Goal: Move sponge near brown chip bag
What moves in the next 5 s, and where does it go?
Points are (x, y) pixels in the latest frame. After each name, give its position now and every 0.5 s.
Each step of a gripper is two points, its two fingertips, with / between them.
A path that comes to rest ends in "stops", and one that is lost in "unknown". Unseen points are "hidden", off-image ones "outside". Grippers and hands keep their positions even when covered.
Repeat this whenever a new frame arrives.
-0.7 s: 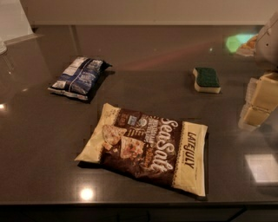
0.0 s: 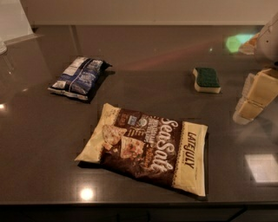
robot gripper: (238, 121)/(240, 49) (230, 113)/(239, 50) (223, 105)/(237, 50) (216, 99)/(234, 51) (211, 97)/(228, 54) (206, 94)/(223, 55) (203, 93)/(219, 57) (202, 92)/(218, 59) (202, 91)/(214, 64) (204, 88)/(212, 68) (201, 86)/(210, 66)

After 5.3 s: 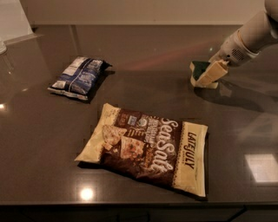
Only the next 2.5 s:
green and yellow sponge: (204, 75) (191, 78) (181, 83) (177, 90) (176, 95) (175, 103)
robot gripper: (198, 85)/(208, 64) (187, 87)/(194, 67) (177, 93)/(183, 72) (173, 100)/(179, 78) (172, 107)/(178, 83) (174, 110)/(182, 77)

